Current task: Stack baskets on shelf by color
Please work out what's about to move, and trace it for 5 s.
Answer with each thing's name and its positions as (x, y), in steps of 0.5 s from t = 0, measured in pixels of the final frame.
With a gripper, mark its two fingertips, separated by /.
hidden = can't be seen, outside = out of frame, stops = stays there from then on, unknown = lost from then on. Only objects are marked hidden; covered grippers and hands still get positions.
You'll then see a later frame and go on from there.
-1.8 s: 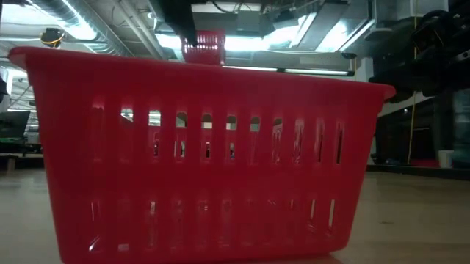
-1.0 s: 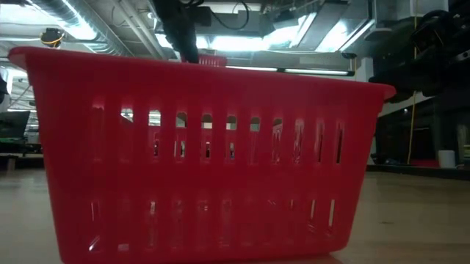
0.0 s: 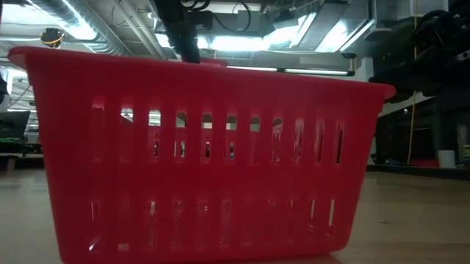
red slotted plastic basket: (203, 74) hidden hidden hidden (203, 78) hidden hidden hidden (201, 91) stops
red slotted plastic basket: (201, 158) (201, 158) (201, 158) (201, 158) (201, 158) (199, 158) (194, 159) (189, 159) (204, 159) (238, 159) (238, 159)
robot's left gripper: (199, 74)/(199, 74) (197, 77)/(197, 77) (194, 78)/(194, 78) (194, 78)/(194, 78) (199, 76)/(199, 76) (206, 49)/(205, 46) outside (238, 153)/(236, 145) (217, 188)/(216, 188) (245, 157)/(245, 157) (281, 71)/(281, 71)

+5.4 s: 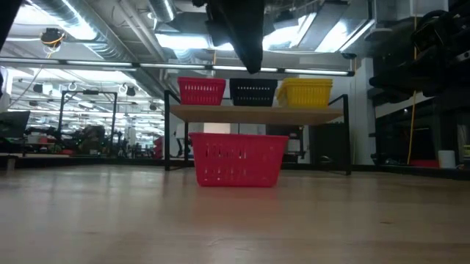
red slotted plastic basket: (238, 159) (238, 159) (238, 159) (234, 159) (233, 103) (234, 10) (195, 31) (199, 64) stops
robot's left gripper: (261, 64)/(261, 55) (266, 97)/(269, 96) (263, 120)/(266, 122) (236, 164)/(237, 170) (234, 170)/(234, 170) (231, 15)/(231, 15) (196, 37)/(196, 37) (198, 75)/(198, 75) stops

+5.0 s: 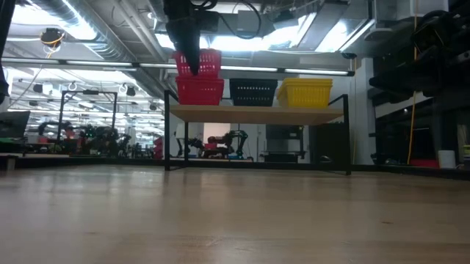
red slotted plastic basket: (198, 65) (199, 65) (198, 65) (198, 66) (199, 67) (200, 73) (200, 86) stops
robot's left gripper: (197, 74)/(197, 74) (198, 74)/(197, 74) (197, 75)/(197, 75) (198, 74)/(198, 74) (197, 75)/(197, 75) (197, 75)/(197, 75) (202, 70)/(202, 70) (207, 63)/(207, 62) (237, 52)/(237, 51) (239, 69)/(240, 67) (229, 77)/(229, 76)

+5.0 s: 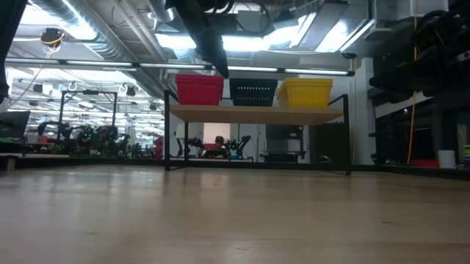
robot's left gripper: (229, 77)/(229, 76) (226, 78)/(227, 77) (225, 69)/(226, 69) (196, 66)/(194, 61) (174, 71)/(174, 66) (145, 84)/(146, 81) (138, 105)/(138, 102) stops

